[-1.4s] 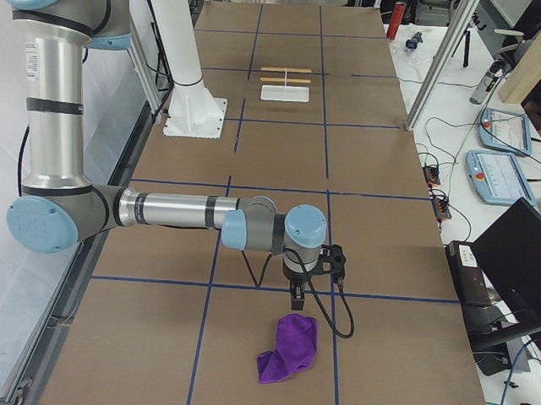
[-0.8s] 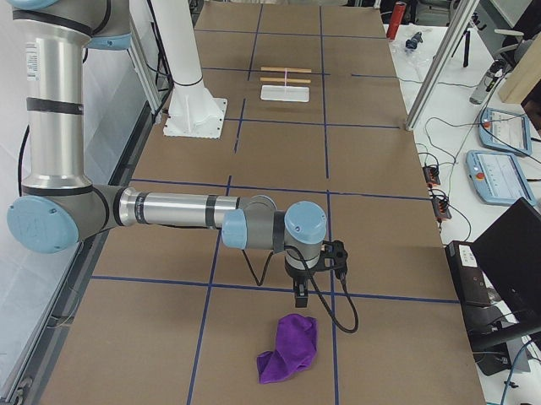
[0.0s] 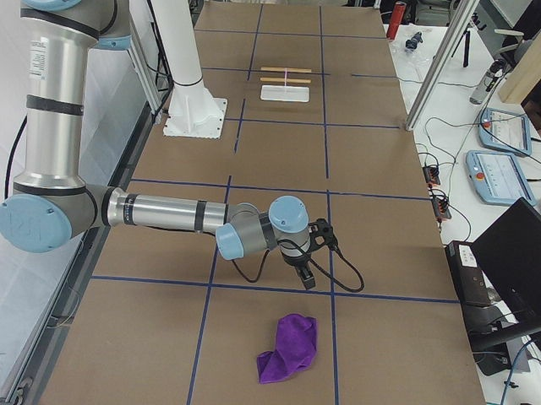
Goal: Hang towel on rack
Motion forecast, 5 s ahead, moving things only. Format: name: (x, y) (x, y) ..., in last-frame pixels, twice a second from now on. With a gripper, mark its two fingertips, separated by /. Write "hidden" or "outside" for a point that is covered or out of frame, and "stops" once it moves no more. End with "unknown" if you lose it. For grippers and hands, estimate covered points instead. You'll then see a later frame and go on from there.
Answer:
purple towel: (290, 349) (290, 349) (290, 349) (290, 350) (295, 343) (310, 325) (339, 278) (348, 224) (337, 176) (328, 144) (321, 124)
robot's left gripper: outside outside outside outside outside outside outside (334, 0)/(328, 5) (330, 23)/(331, 25) (320, 47)/(329, 47) (314, 63)/(328, 63)
robot's right gripper: (295, 257)/(307, 283) (285, 289)/(300, 310) (284, 305)/(300, 322) (284, 316)/(297, 328) (294, 325)/(295, 325) (319, 300)/(320, 300) (354, 251)/(355, 251) (360, 194)/(361, 194) (344, 145)/(345, 145) (329, 111)/(330, 111) (318, 90)/(319, 91)

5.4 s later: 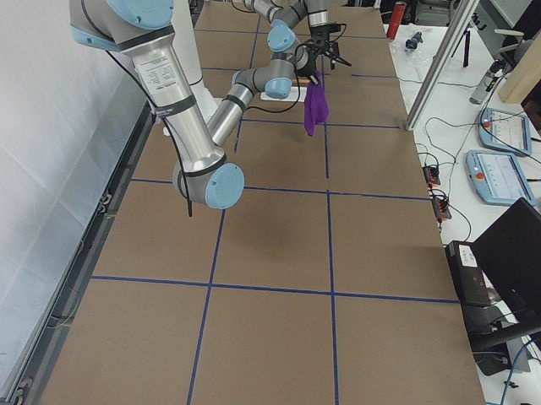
purple towel: (315, 105) (316, 102) (317, 101) (317, 101) (318, 101) (317, 101) (316, 101) (314, 103) (309, 107) (305, 103) (300, 95)
robot's left gripper: (315, 70)/(332, 69) (312, 74)/(330, 73) (308, 78)/(326, 77) (309, 79)/(324, 78) (312, 80)/(320, 80) (314, 80)/(318, 80) (316, 80)/(316, 80) (317, 78)/(317, 78) (317, 76)/(317, 76) (304, 66)/(304, 66) (299, 57)/(300, 57)
robot's right gripper: (316, 81)/(316, 82) (317, 77)/(317, 78) (317, 76)/(318, 76) (318, 75)/(318, 76) (317, 75)/(318, 75) (317, 74)/(318, 75) (317, 74)/(318, 75) (316, 80)/(317, 82) (307, 91)/(316, 106) (315, 111)/(322, 127) (325, 147)/(338, 161)

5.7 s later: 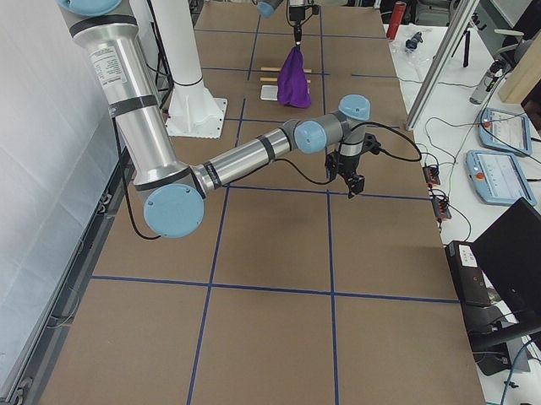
robot's left gripper: (298, 49)/(298, 49) (301, 49)/(301, 49) (304, 50)/(304, 50) (305, 42)/(304, 48) (314, 19)/(309, 27) outside/(307, 6) outside/(298, 2) outside/(293, 2) outside stops
robot's right gripper: (332, 181)/(350, 197) (333, 186)/(351, 202) (333, 189)/(351, 206) (330, 209)/(345, 230) (318, 247)/(326, 275) (295, 265)/(298, 295) (293, 263)/(296, 293) stops

